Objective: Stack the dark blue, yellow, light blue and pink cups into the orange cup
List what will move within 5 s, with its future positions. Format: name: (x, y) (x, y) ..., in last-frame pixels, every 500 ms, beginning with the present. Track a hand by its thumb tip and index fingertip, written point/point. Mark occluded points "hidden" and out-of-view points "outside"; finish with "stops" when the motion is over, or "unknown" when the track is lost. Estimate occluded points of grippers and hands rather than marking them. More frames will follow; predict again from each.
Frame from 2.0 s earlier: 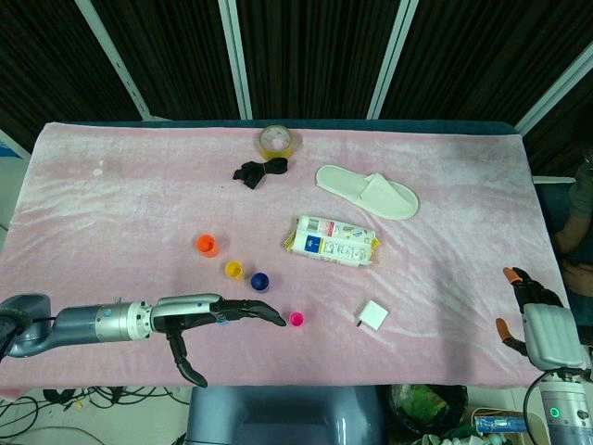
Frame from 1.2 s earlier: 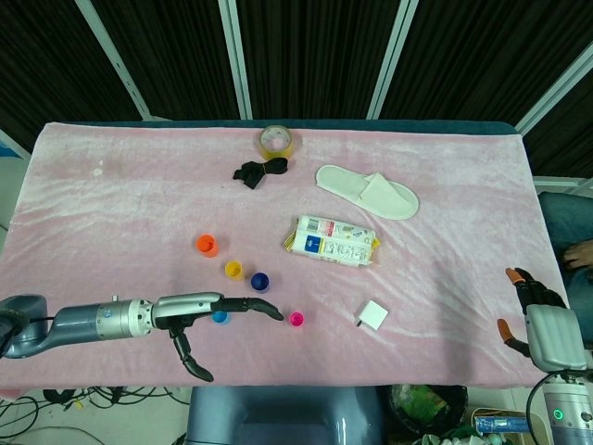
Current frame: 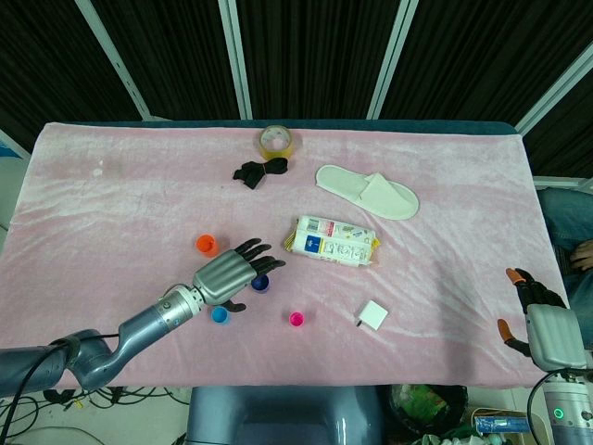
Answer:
dark blue cup: (260, 283) (260, 283) (260, 283) (260, 283) (259, 280) (243, 255) (215, 245) (202, 240) (204, 241) (207, 244) hidden
left robot hand: (246, 307)/(284, 263) (252, 299)/(283, 268) (252, 298)/(275, 274) (254, 295)/(273, 276) (257, 288)/(268, 274) (240, 265)/(250, 248) (214, 254)/(222, 238) (201, 248)/(208, 233) (201, 252)/(212, 230) (204, 267)/(228, 221) (217, 287)/(245, 248)

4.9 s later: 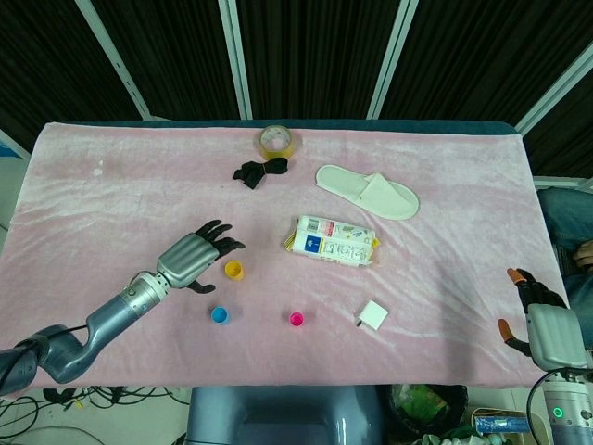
yellow cup: (234, 271) (234, 271) (234, 270) (232, 266) (217, 251) (200, 239) (201, 238) (204, 239) stops
left robot hand: (215, 287)/(245, 247) (226, 285)/(249, 255) (234, 281)/(247, 261) (235, 274)/(240, 262) (220, 259)/(226, 246) (203, 248)/(208, 234) (204, 247)/(208, 233) (206, 249)/(216, 231) (204, 252)/(221, 223) (190, 283)/(214, 247) (190, 314)/(217, 283)

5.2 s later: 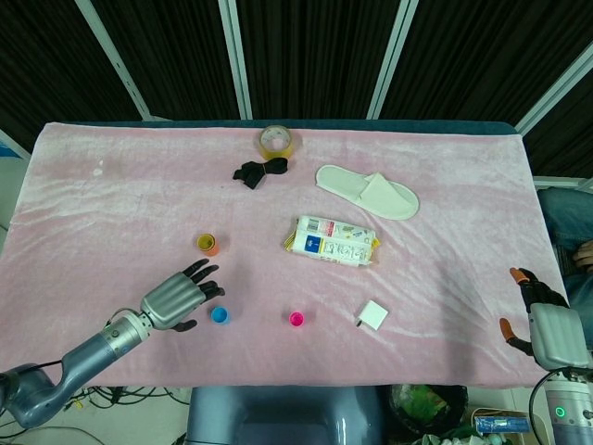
light blue cup: (221, 315) (221, 315) (221, 315) (222, 316) (219, 302) (205, 263) (195, 235) (199, 237) (203, 240) (206, 242) hidden
left robot hand: (196, 323)/(223, 294) (208, 326)/(232, 303) (211, 324)/(231, 307) (216, 323)/(231, 310) (216, 310)/(227, 297) (203, 271)/(212, 256) (193, 243)/(199, 227) (198, 245)/(203, 229) (197, 252)/(209, 228) (202, 268)/(223, 235) (219, 299)/(250, 262)

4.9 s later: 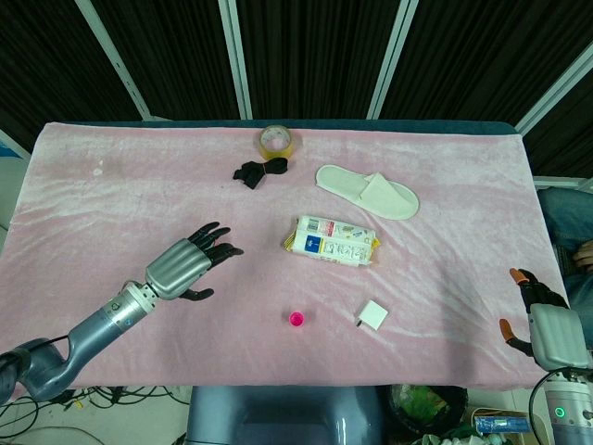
pink cup: (296, 319) (296, 319) (296, 319) (296, 319) (296, 319) (296, 319) (296, 321) (294, 319) (273, 288) (208, 247) (200, 240)
left robot hand: (213, 291)/(243, 252) (243, 331)/(280, 302) (259, 330)/(296, 306) (274, 325)/(302, 308) (283, 327)/(307, 312) (287, 327)/(307, 315) (289, 327)/(305, 317) (289, 324)/(302, 316) (269, 294)/(282, 284) (206, 254)/(215, 240) (197, 248)/(206, 234)

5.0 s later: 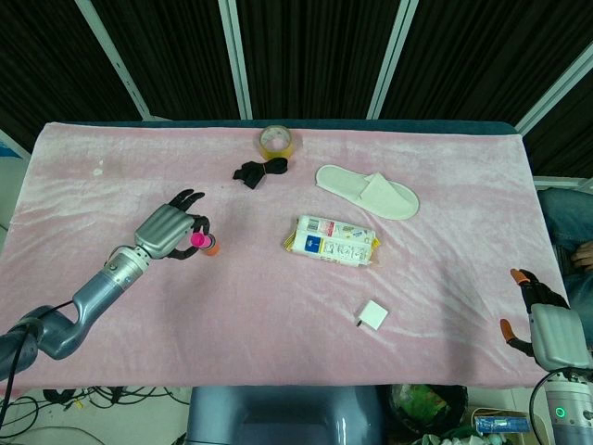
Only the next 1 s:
left robot hand: (197, 248)/(206, 234) (199, 248)/(208, 234) (198, 254)/(215, 224)

